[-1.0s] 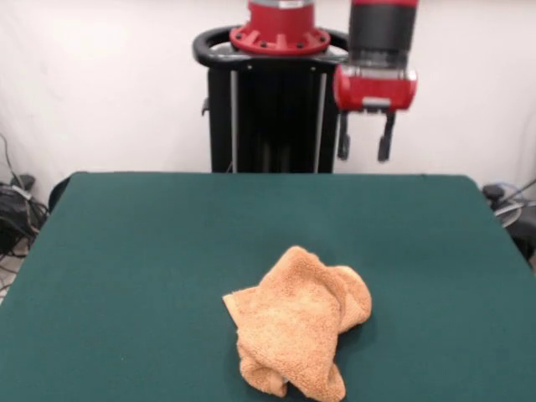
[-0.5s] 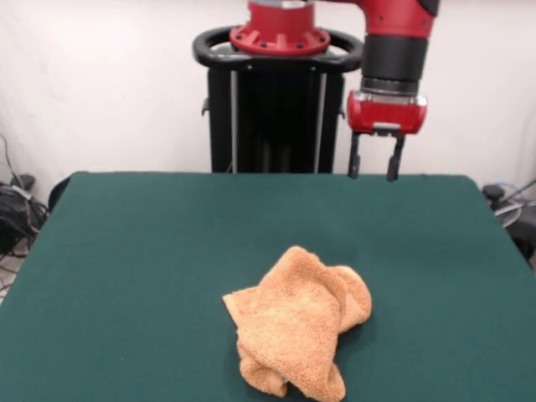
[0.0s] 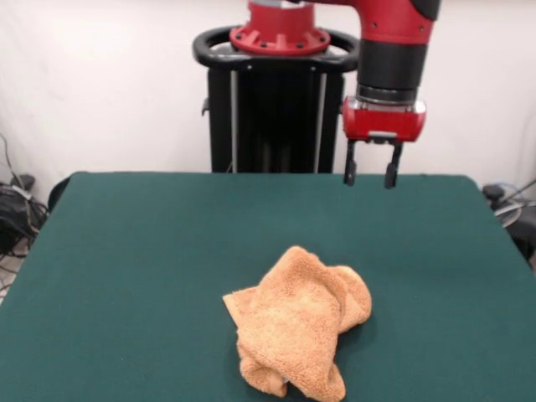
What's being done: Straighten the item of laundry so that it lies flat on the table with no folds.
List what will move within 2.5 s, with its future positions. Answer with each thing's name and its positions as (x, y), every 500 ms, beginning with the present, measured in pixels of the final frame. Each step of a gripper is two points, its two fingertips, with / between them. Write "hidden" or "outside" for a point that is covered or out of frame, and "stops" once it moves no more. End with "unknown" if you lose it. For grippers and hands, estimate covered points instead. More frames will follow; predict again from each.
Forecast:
gripper: (387, 184)/(359, 183) (394, 171)/(364, 170) (383, 215)/(349, 212) (365, 259)/(334, 253) (348, 260)/(323, 254) (321, 269)/(297, 263)

